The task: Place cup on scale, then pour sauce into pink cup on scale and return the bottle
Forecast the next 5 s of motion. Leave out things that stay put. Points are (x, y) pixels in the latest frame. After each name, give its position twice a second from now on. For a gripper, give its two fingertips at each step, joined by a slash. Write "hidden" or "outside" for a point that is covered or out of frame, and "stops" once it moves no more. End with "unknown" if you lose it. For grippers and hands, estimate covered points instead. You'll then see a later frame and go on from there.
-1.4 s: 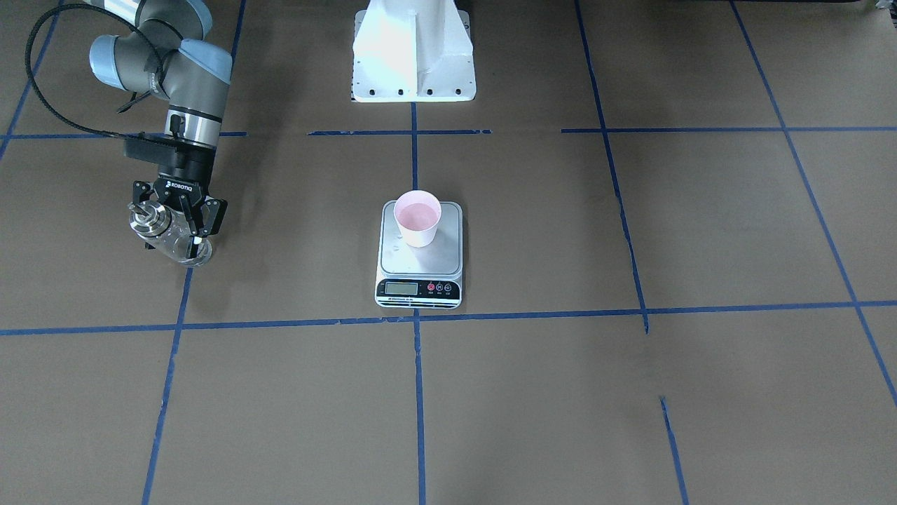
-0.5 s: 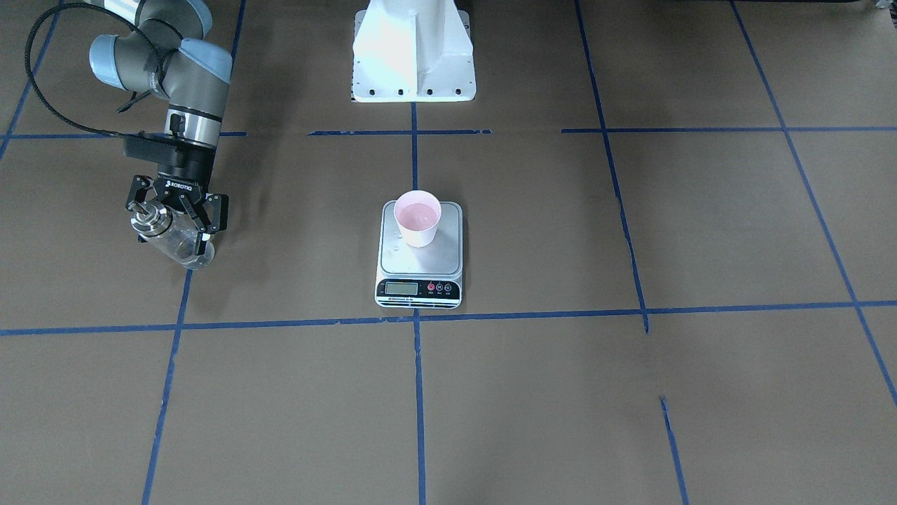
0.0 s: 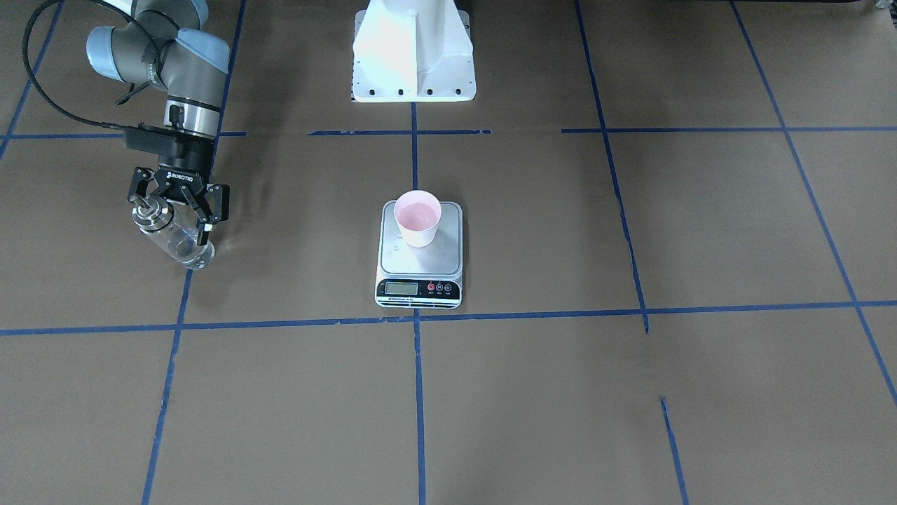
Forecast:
robot's right gripper: (200, 245)/(149, 234) (196, 208)/(144, 199) (174, 152)/(117, 143) (132, 95)/(61, 77) (109, 98)/(27, 80) (52, 141)/outside outside outside outside outside outside

